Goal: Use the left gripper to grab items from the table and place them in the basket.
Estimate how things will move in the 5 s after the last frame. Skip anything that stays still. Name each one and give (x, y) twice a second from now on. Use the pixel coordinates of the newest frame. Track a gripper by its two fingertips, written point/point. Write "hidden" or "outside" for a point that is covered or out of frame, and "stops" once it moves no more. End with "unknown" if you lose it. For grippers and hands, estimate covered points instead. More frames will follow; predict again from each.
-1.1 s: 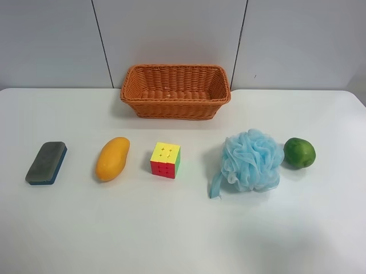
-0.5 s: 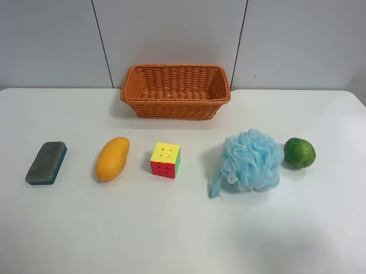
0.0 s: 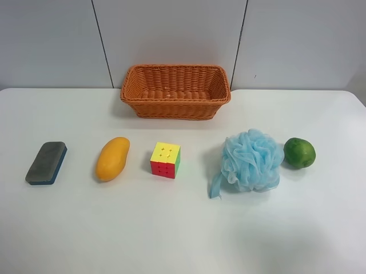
yellow mango: (113, 159) (113, 159) (113, 159) (113, 159) (113, 159) (113, 159) (110, 159) (108, 159) (109, 134) (114, 87) (142, 59)
black robot gripper: outside outside outside (19, 121)/(73, 121) (70, 147)/(116, 148) (89, 158)/(130, 160) (93, 160)/(125, 164) (94, 161)/(123, 166) (93, 137)/(125, 143) (97, 90)/(131, 97) (127, 62)/(158, 66)

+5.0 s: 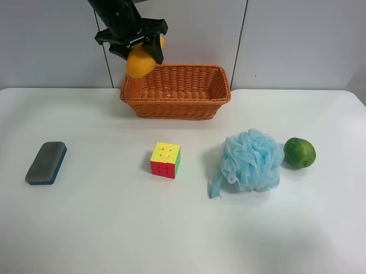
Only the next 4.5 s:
yellow mango: (144, 57) (164, 68) (168, 90) stops
black robot gripper: (129, 60)/(160, 64) (152, 68)/(178, 70) (156, 90)/(179, 91) (149, 83)/(177, 83) (142, 76)/(176, 75) (79, 98)/(126, 97) (15, 119)/(77, 119) outside outside outside

